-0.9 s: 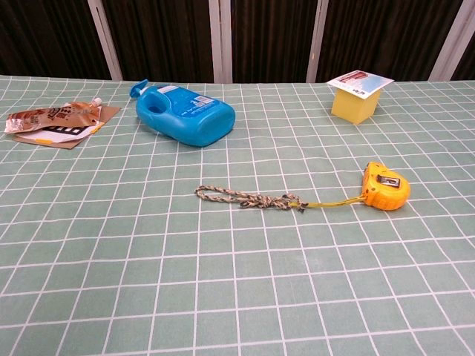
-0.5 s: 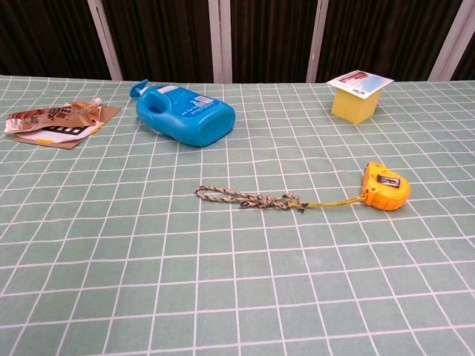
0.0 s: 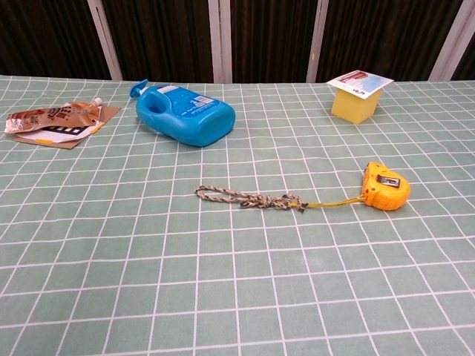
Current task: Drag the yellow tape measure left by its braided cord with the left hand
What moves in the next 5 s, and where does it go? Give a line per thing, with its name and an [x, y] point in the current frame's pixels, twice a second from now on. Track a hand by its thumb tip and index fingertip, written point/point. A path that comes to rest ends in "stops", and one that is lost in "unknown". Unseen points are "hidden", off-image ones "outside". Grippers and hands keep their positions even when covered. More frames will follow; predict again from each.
yellow tape measure: [385, 188] [385, 188] [385, 188] [385, 188] [385, 188] [385, 188] [382, 188] [356, 187] [292, 186] [209, 182] [140, 182]
braided cord: [252, 199] [252, 199] [252, 199] [252, 199] [251, 199] [251, 199] [246, 193] [218, 167] [158, 140] [70, 133] [22, 171]
left robot hand: outside [26, 175]/[72, 100] [145, 185]/[165, 150] [192, 196]/[202, 177] [207, 205]/[213, 192] [209, 204]/[212, 194] [205, 195]/[206, 188] [175, 165]/[177, 158] [113, 129]/[116, 123] [20, 118]/[23, 111] outside

